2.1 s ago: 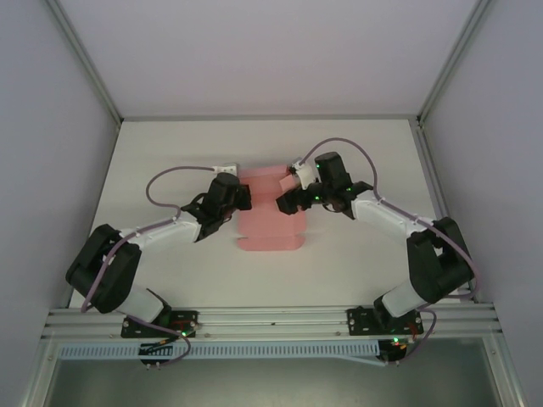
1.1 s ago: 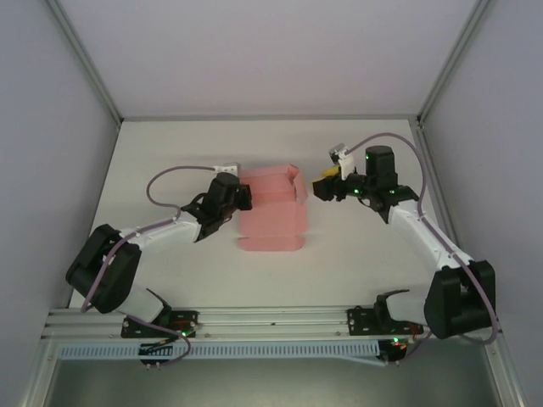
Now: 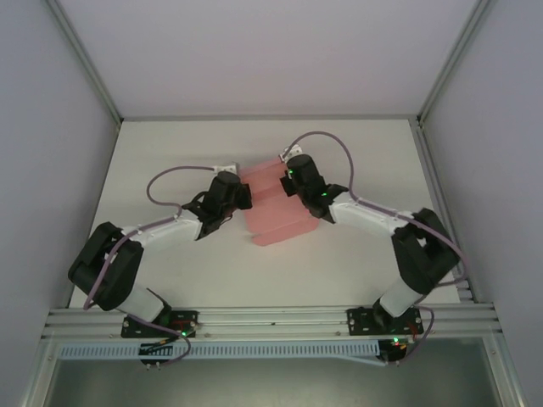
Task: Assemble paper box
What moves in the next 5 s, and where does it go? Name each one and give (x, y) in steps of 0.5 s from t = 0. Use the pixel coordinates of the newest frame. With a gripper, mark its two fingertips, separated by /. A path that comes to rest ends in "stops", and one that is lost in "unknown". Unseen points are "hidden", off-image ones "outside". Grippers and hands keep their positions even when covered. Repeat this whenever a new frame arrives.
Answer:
pink paper box: (277, 202) (282, 195) (288, 183) (280, 191) (265, 204) (255, 211) (254, 211) (253, 210) (254, 208) (257, 202) (267, 182)
robot's left gripper: (247, 186)/(247, 186) (248, 181)/(248, 181) (248, 177)/(248, 177) (245, 182)/(245, 182) (236, 185)/(236, 185) (252, 181)/(252, 181) (273, 192)/(273, 196) (284, 173)/(280, 198) (211, 153)/(243, 166) (190, 180)/(222, 178) (193, 181)/(224, 179)
robot's right gripper: (292, 166)/(294, 165) (299, 156)/(300, 156) (300, 146)/(303, 145) (293, 154)/(306, 149) (289, 176)/(316, 163) (325, 189)/(353, 188) (340, 197)/(368, 201) (339, 197)/(367, 201) (288, 191)/(312, 184) (275, 197)/(280, 194) (296, 202)/(296, 202)

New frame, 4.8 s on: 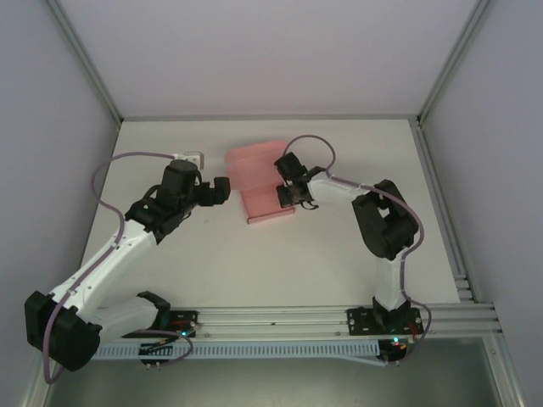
pink paper box: (262, 181) (275, 185) (275, 185) (276, 184) (276, 183) (276, 179) (276, 171) (275, 172) (276, 184) (277, 194) (278, 194)
robot's left gripper: (190, 180)/(222, 178) (204, 183)/(234, 182) (223, 155)/(246, 164) (241, 167)/(249, 171) (252, 167)/(252, 167) (253, 163)/(253, 163) (251, 153)/(251, 153) (254, 161)/(254, 161) (256, 173)/(256, 173) (254, 188)/(259, 189) (233, 187)/(260, 189)
robot's right gripper: (287, 194)/(287, 194) (291, 202)/(304, 202) (297, 155)/(321, 151) (296, 164)/(304, 160) (302, 163)/(302, 163) (301, 157)/(301, 157) (299, 151)/(299, 151) (297, 157)/(299, 157) (296, 170)/(299, 170) (298, 187)/(301, 186) (299, 191)/(301, 190)

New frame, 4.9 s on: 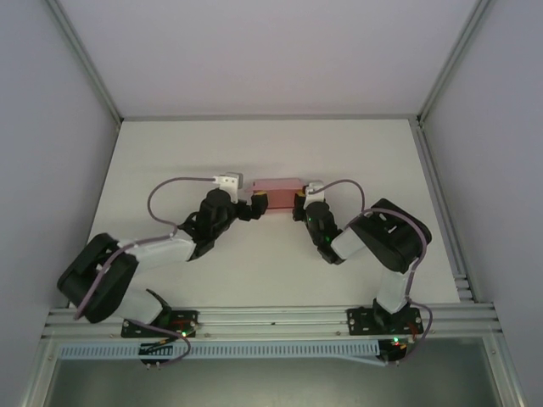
pink paper box: (278, 194) (278, 196) (277, 197) (279, 198) (283, 199) (282, 196) (285, 200) (286, 205) (287, 209) (286, 213) (280, 212)
robot's left gripper: (237, 188)/(264, 191) (226, 168)/(253, 162) (242, 181)/(264, 176) (249, 193)/(266, 188) (258, 190)/(271, 189) (262, 184)/(275, 187) (255, 172)/(274, 175) (250, 199)/(268, 195) (259, 211)/(275, 206) (264, 209)/(268, 207) (258, 207)/(260, 206)
robot's right gripper: (299, 190)/(301, 190) (298, 194)/(302, 193) (295, 192)/(304, 191) (313, 204)/(333, 204) (301, 169)/(330, 170) (301, 187)/(328, 186) (290, 178)/(310, 174) (293, 187)/(307, 186) (295, 191)/(308, 192) (297, 200)/(315, 203) (289, 196)/(305, 203)

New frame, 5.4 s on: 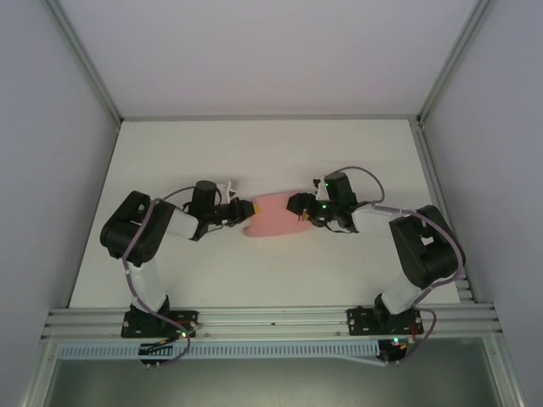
pink paper box: (277, 214) (286, 214) (297, 198) (300, 194) (297, 196) (291, 203) (284, 214) stops
robot's left gripper: (258, 209)/(259, 208) (253, 191)/(268, 190) (276, 179)/(295, 208) (275, 182)/(290, 209) (280, 190)/(287, 203) (277, 199)/(282, 212) (274, 206)/(277, 220) stops
robot's right gripper: (286, 204)/(298, 211) (292, 196)/(301, 201) (313, 176)/(317, 186) (309, 182)/(313, 194) (309, 180)/(312, 194) (329, 158)/(349, 171) (317, 178)/(333, 174) (307, 196)/(318, 190) (308, 200)/(315, 194) (310, 192)/(311, 191) (307, 190)/(308, 190)

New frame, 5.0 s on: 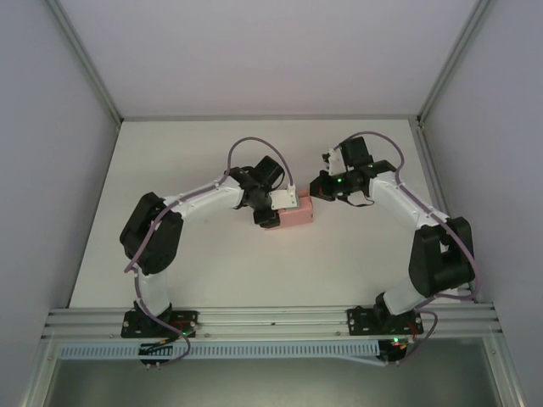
robot's left gripper: (275, 206)/(277, 220) (274, 206)/(277, 219) (276, 206)/(279, 219) (276, 205)/(279, 219) (277, 205)/(280, 218) (277, 191)/(286, 218) (249, 177)/(270, 198) (252, 190)/(264, 200) (261, 193)/(261, 193) (264, 194)/(264, 194) (264, 197)/(264, 197)
robot's right gripper: (307, 190)/(308, 190) (309, 194)/(309, 194) (314, 198)/(315, 198) (314, 200)/(314, 200) (315, 200)/(315, 200) (318, 200)/(318, 200) (313, 199)/(313, 199) (311, 199)/(312, 199) (311, 200)/(311, 200) (310, 205)/(310, 205) (310, 205)/(310, 205)

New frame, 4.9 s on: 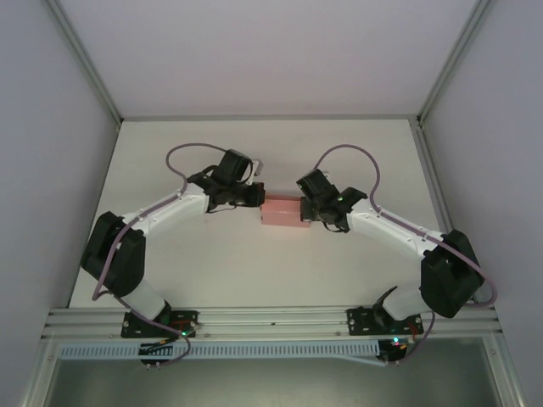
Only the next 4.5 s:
robot's left gripper: (264, 196)/(264, 196) (264, 200)/(264, 200) (267, 201)/(267, 201) (265, 202)/(265, 202) (261, 206)/(261, 206) (261, 207)/(261, 207) (261, 209)/(261, 209) (262, 209)/(262, 209) (262, 211)/(262, 211) (256, 216)/(266, 219)
robot's right gripper: (310, 205)/(310, 205) (310, 206)/(311, 206) (313, 207)/(313, 207) (312, 207)/(312, 207) (310, 208)/(310, 208) (310, 208)/(310, 208) (309, 208)/(311, 208) (298, 190)/(321, 190) (309, 207)/(321, 210) (311, 209)/(314, 211)

